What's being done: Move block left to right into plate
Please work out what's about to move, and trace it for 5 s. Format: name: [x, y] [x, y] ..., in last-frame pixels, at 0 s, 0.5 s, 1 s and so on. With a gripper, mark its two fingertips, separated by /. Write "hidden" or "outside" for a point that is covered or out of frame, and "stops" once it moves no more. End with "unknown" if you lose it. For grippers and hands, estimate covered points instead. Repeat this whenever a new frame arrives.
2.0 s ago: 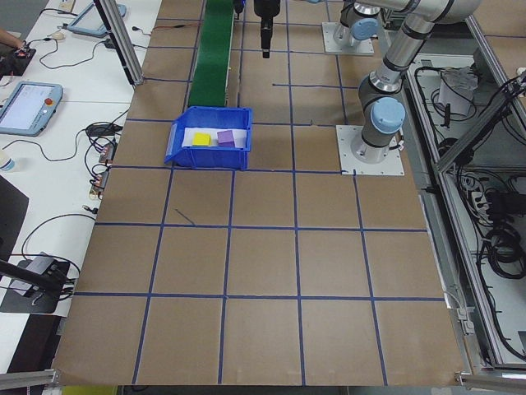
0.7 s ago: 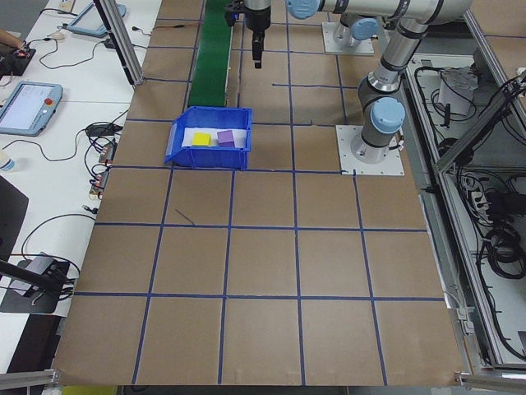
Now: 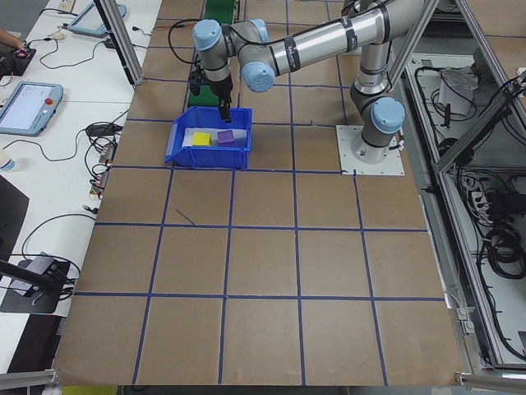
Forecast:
purple block: [226, 138] [226, 138] [226, 138] [226, 137] [225, 125] [221, 105] [216, 82] [211, 84] [207, 87] [206, 85] [206, 81]
robot's left gripper: [228, 119]/[229, 101] [225, 136]/[224, 118] [227, 144]/[226, 129] [226, 140]/[226, 139] [224, 126]/[224, 126] [222, 95]/[222, 94] [217, 79]/[217, 78] [208, 83]/[209, 83] [203, 90]/[210, 76] [204, 87]/[210, 72] [206, 84]/[211, 69]

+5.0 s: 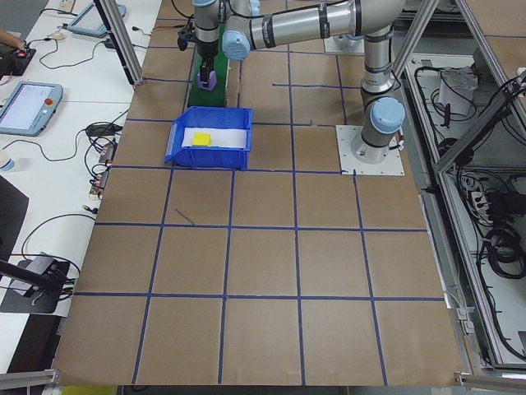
purple block: [206, 81] [207, 75] [208, 70] [209, 64] hidden hidden hidden hidden hidden hidden hidden
yellow block: [201, 140] [201, 140] [201, 140] [202, 140] [204, 136] [206, 128] [209, 117] [211, 99] [212, 86] [210, 86] [207, 87]
robot's left gripper: [206, 86]/[211, 70] [201, 119]/[207, 103] [201, 135]/[207, 119] [198, 143]/[203, 127] [200, 145]/[202, 137] [202, 140]/[202, 138] [209, 113]/[210, 112] [216, 87]/[216, 85] [211, 88]/[211, 86] [205, 93]/[206, 85] [205, 93]/[207, 77]
robot's right gripper: outside outside outside outside outside outside outside outside/[222, 1] outside outside/[231, 1] outside/[233, 1]

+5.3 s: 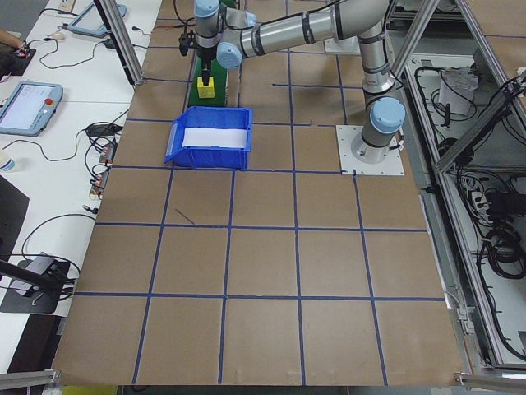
purple block: hidden [214, 28] [215, 25] [216, 22] [216, 19] [218, 17] [219, 16] hidden hidden hidden hidden
yellow block: [205, 87] [206, 82] [207, 77] [208, 72] [209, 68] [210, 64] [211, 60] [211, 55] [212, 50] [213, 46] [213, 42]
robot's left gripper: [206, 84]/[208, 67] [225, 65]/[226, 47] [254, 62]/[255, 45] [261, 62]/[263, 46] [262, 60]/[264, 44] [262, 60]/[264, 44] [262, 60]/[264, 44] [262, 59]/[264, 44] [260, 60]/[262, 44] [256, 59]/[258, 42] [256, 58]/[259, 42]
robot's right gripper: outside/[234, 2] outside/[233, 3] [217, 2]/[220, 7] [212, 14]/[217, 16] [214, 19]/[216, 19] [217, 18]/[217, 18] [221, 10]/[221, 10] outside outside outside outside

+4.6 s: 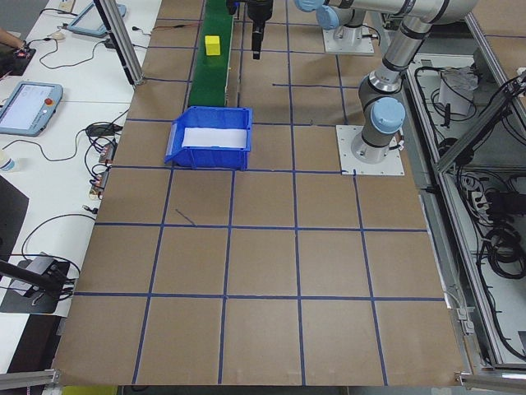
yellow block: [213, 45] [213, 41] [214, 37] [214, 33] [215, 29] [216, 25] [216, 21] [217, 18] [218, 14] hidden hidden
robot's right gripper: outside outside outside outside outside outside [220, 7]/[218, 4] [220, 14]/[217, 11] [220, 18]/[218, 16] [221, 16]/[220, 14] outside

